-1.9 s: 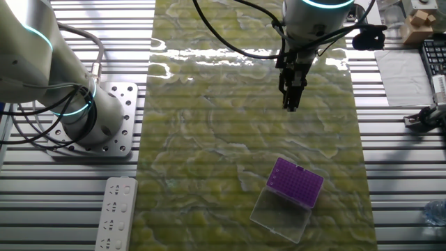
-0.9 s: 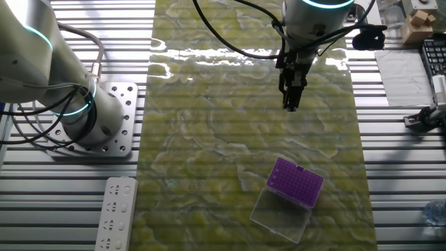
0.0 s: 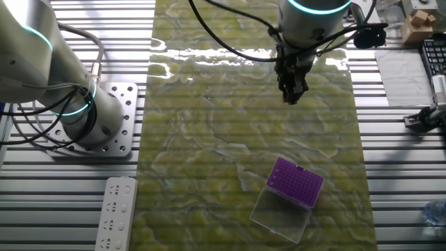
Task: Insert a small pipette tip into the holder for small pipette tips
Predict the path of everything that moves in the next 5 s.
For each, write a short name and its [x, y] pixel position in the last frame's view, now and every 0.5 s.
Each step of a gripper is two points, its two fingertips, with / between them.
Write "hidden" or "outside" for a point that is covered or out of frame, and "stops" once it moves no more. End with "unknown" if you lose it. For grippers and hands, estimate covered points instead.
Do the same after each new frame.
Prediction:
gripper: [281, 78]/[287, 101] [283, 87]/[286, 92] [287, 79]/[287, 79] [288, 72]/[288, 72] [294, 71]/[294, 71] [298, 69]/[298, 69] stops

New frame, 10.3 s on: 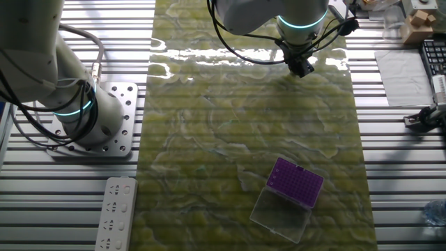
gripper: [293, 71]/[294, 72] [293, 71]/[294, 72] [293, 71]/[294, 72] [293, 71]/[294, 72] [292, 69]/[295, 72] [292, 68]/[295, 73] [292, 69]/[295, 74] [292, 69]/[295, 74] [293, 70]/[294, 73] [295, 69]/[295, 70] [304, 74]/[304, 75]

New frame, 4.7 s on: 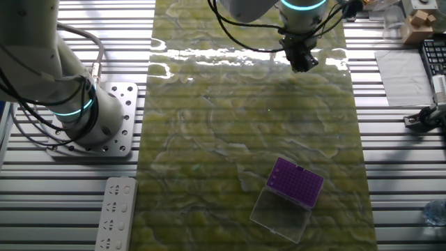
small clear pipette tip: [295, 70] [302, 72] [309, 79] [312, 99] [315, 119] [316, 123] stops
gripper: [295, 69]/[295, 69] [303, 74]/[304, 75] [309, 77]/[310, 77] [309, 77]/[310, 77] [309, 77]/[310, 77] [309, 77]/[310, 77] [312, 65]/[312, 65] [311, 50]/[311, 50] [315, 72]/[315, 72] [312, 93]/[312, 93] [312, 107]/[312, 107]

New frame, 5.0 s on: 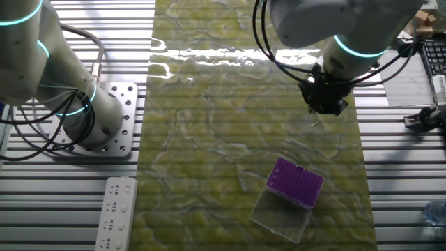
gripper: [311, 111]/[311, 111] [312, 112]/[312, 112] [311, 112]/[311, 112] [312, 112]/[312, 112] [313, 112]/[313, 112] [313, 112]/[313, 112] [314, 121]/[314, 121] [313, 123]/[313, 123] [311, 122]/[315, 126] stops

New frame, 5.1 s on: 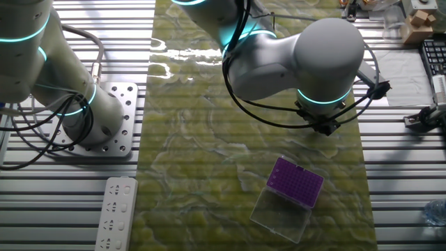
small clear pipette tip: hidden hidden hidden hidden hidden [318, 135] [319, 143] [314, 149] stops
gripper: [312, 122]/[317, 127] [313, 122]/[317, 127] [315, 124]/[315, 125] [315, 124]/[316, 124] [318, 124]/[318, 125] [320, 133]/[320, 134] [317, 146]/[318, 147] [310, 155]/[311, 155] stops

